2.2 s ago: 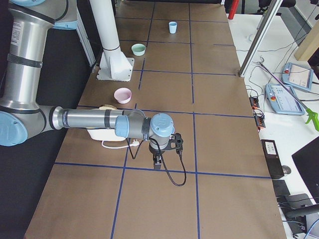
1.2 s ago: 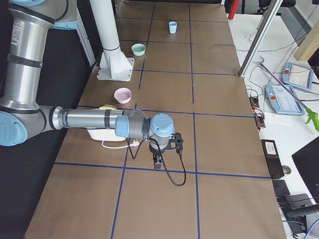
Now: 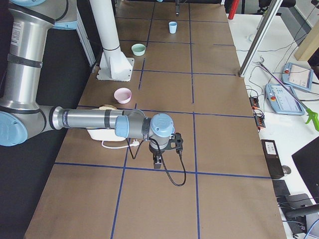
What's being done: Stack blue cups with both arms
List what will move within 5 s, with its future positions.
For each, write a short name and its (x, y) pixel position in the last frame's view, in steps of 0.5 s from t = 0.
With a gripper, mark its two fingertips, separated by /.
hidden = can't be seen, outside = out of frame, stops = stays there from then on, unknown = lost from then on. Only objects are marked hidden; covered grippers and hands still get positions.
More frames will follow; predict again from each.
light blue cup: (172, 27) (172, 27) (174, 28) (176, 29) (178, 32) (176, 50) (174, 63) (171, 67) stops
robot's left gripper: (178, 14)/(177, 18) (175, 20)/(174, 24) (173, 23)/(173, 26) (174, 26)/(174, 26) (180, 29)/(180, 29) (179, 46)/(179, 46) (174, 61)/(174, 61) (172, 63)/(172, 63) (171, 61)/(172, 65) (175, 47)/(176, 52) (183, 24)/(182, 29)

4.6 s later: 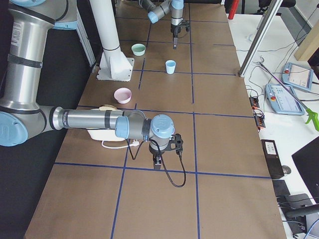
light blue cup: hidden hidden hidden hidden (168, 132) (168, 132) (168, 132) (168, 132) (168, 132) (168, 132) (171, 123)
robot's left gripper: (176, 43)/(177, 48) (185, 20)/(183, 25) outside/(183, 2) outside outside stops
robot's right gripper: (155, 148)/(156, 165) (158, 146)/(160, 163) (162, 144)/(164, 161) (165, 139)/(166, 156) (168, 129)/(168, 144) (170, 126)/(170, 140) (169, 130)/(169, 144) (167, 131)/(167, 145) (167, 132)/(168, 143) (168, 136)/(168, 139) (171, 131)/(171, 131)

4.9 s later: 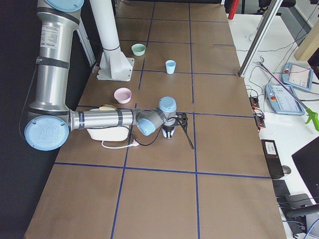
light blue cup: (168, 131) (178, 102) (182, 80) (177, 70) (172, 60) (171, 60) (171, 62) (171, 64) stops
robot's right gripper: (169, 135)/(169, 135) (179, 111)/(179, 112) (179, 78)/(179, 78) (172, 62)/(172, 62) (169, 62)/(169, 62) (170, 61)/(169, 62) (174, 57)/(171, 65) (187, 70)/(185, 80) (188, 101)/(190, 113) (167, 134)/(170, 150) (153, 144)/(155, 161)

